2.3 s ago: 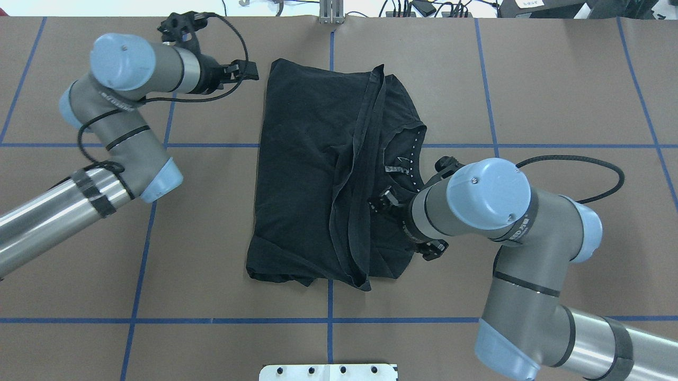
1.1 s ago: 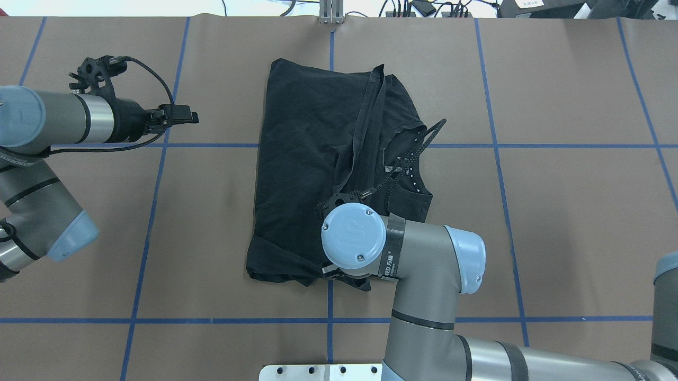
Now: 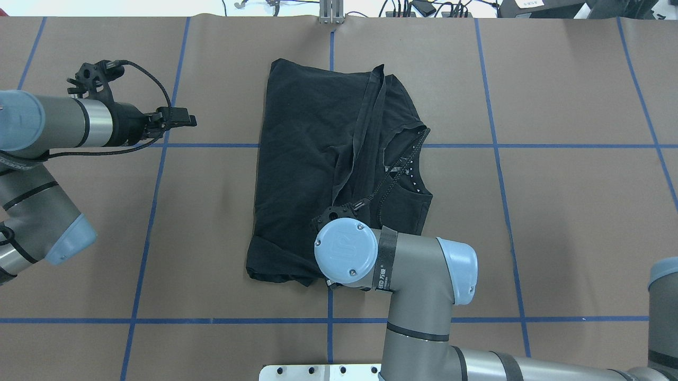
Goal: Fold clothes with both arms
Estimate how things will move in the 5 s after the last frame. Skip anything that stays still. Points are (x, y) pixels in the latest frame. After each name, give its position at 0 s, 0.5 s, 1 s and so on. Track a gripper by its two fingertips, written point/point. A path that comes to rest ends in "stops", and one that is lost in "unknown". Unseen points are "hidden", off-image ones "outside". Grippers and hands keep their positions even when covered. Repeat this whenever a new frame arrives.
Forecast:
black t-shirt: (334, 174) (341, 184) (345, 191) (346, 195) stops
robot's right gripper: (360, 275)/(362, 274) (384, 277)/(385, 277) (408, 307)/(409, 306) (408, 311)/(444, 305) (379, 273)/(422, 264) (360, 236)/(395, 227) (360, 229)/(386, 222) (368, 227)/(371, 226) (370, 221)/(371, 221) (399, 218)/(399, 218) (408, 219)/(408, 219)

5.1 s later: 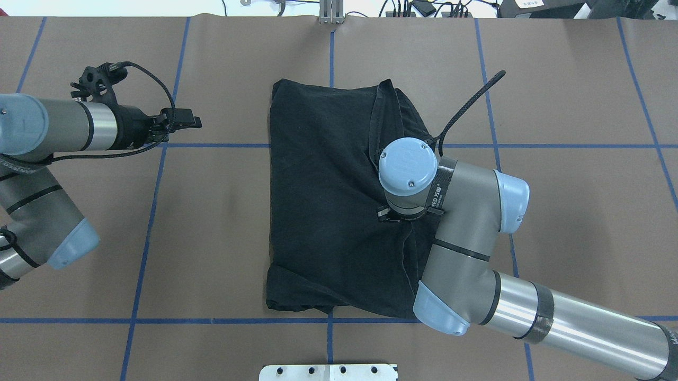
robot's right gripper: (409, 218)/(409, 218) (413, 216)/(413, 216) (406, 213)/(424, 208) (388, 188)/(428, 179) (365, 170)/(398, 163) (366, 174)/(388, 170) (371, 165)/(393, 161) (370, 175)/(391, 168) (375, 176)/(387, 172) (383, 168)/(383, 168) (399, 167)/(399, 167)

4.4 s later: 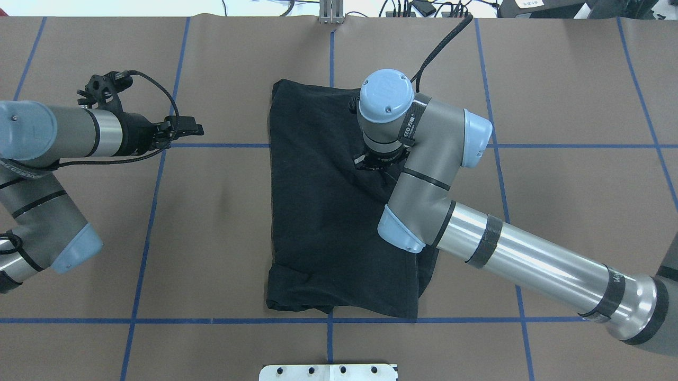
robot's right gripper: (382, 170)/(382, 169) (393, 164)/(393, 164) (418, 178)/(418, 178) (410, 180)/(431, 174) (398, 170)/(438, 175) (399, 195)/(428, 223) (406, 248)/(432, 280) (404, 256)/(429, 290) (403, 261)/(428, 294) (406, 265)/(425, 291) (411, 273)/(418, 281)

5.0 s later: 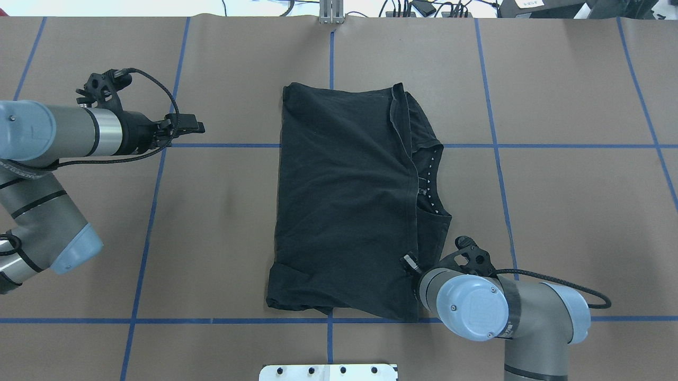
robot's left gripper: (172, 141)/(203, 128) (172, 141)/(203, 128) (207, 166)/(234, 145) (259, 253)/(285, 229) (266, 287)/(291, 267) (270, 297)/(292, 280) (273, 301)/(292, 287) (276, 301)/(290, 290) (284, 297)/(285, 296) (289, 303)/(290, 303) (290, 311)/(291, 311)
robot's right gripper: (411, 272)/(418, 282) (415, 275)/(416, 276) (422, 274)/(423, 276) (422, 273)/(423, 274) (422, 271)/(423, 273) (421, 271)/(423, 272) (423, 268)/(424, 269) (422, 267)/(423, 269) (422, 267)/(424, 268) (424, 264)/(425, 266) (425, 262)/(426, 263)

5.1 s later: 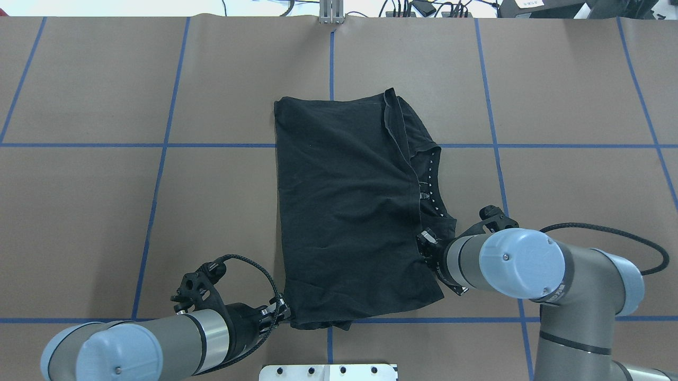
black t-shirt: (360, 210) (361, 206) (361, 202) (360, 197) (356, 189) (352, 181) (349, 175) stops
robot's left gripper: (292, 312)/(292, 311) (296, 319)/(297, 318) (294, 291)/(294, 291) (292, 230)/(293, 229) (277, 193)/(277, 192) (260, 139)/(266, 133) (240, 120)/(268, 97) (244, 119)/(272, 95) (227, 100)/(257, 77) (218, 93)/(249, 70) (217, 93)/(248, 69)
robot's right gripper: (425, 259)/(426, 261) (438, 244)/(439, 245) (453, 222)/(454, 224) (439, 191)/(441, 192) (419, 152)/(420, 154) (391, 96)/(395, 101) (360, 51)/(385, 77) (354, 88)/(381, 115) (346, 154)/(350, 158) (349, 187)/(349, 187) (352, 177)/(352, 177)

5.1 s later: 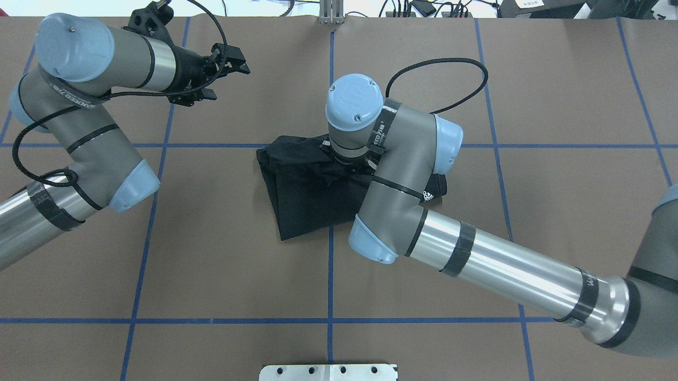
black t-shirt: (349, 175) (348, 173) (346, 171) (346, 171) (346, 171) (346, 171) (345, 171) (339, 169) (334, 166) stops
robot's left gripper: (216, 93)/(247, 70) (213, 95)/(244, 72) (209, 98)/(239, 75) (206, 100)/(237, 77) (205, 100)/(235, 77) (200, 99)/(231, 76) (180, 104)/(210, 80) (169, 110)/(199, 85) (167, 111)/(198, 85) (164, 111)/(195, 86) (146, 108)/(179, 85)
robot's right gripper: (350, 171)/(350, 171) (340, 143)/(340, 143) (312, 110)/(312, 110) (298, 93)/(298, 93) (314, 155)/(314, 155) (316, 172)/(316, 172) (288, 142)/(288, 142) (259, 125)/(259, 125) (249, 132)/(249, 132) (256, 114)/(256, 114) (277, 84)/(279, 85)

